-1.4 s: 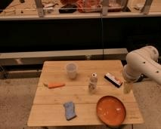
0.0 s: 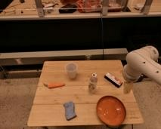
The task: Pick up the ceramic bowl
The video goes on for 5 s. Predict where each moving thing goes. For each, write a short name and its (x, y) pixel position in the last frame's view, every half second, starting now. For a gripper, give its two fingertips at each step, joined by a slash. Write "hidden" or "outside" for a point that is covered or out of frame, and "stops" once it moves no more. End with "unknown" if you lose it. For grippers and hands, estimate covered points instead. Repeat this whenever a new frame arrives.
robot's right gripper: (125, 94)/(121, 75) (127, 98)/(122, 80) (129, 104)/(121, 85) (129, 110)/(119, 90) (129, 112)/(117, 93) (129, 113)/(115, 96) (129, 115)/(113, 98) (127, 116)/(112, 101) (127, 118)/(110, 103) (126, 118)/(110, 104) (126, 120)/(110, 106)

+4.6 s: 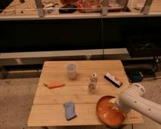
orange ceramic bowl: (111, 111) (111, 111) (111, 111) (111, 111) (107, 108) (107, 105) (108, 104) (108, 104) (109, 103) (110, 101) (110, 100)
robot's right gripper: (126, 119)/(110, 105) (126, 120)/(110, 106) (126, 121)/(109, 107) (124, 121)/(109, 108) (120, 118)/(114, 113) (118, 116)/(117, 115) (120, 115)/(119, 114) (121, 113)/(120, 113) (122, 111)/(121, 110) (123, 109)/(122, 108) (123, 107)/(122, 106)

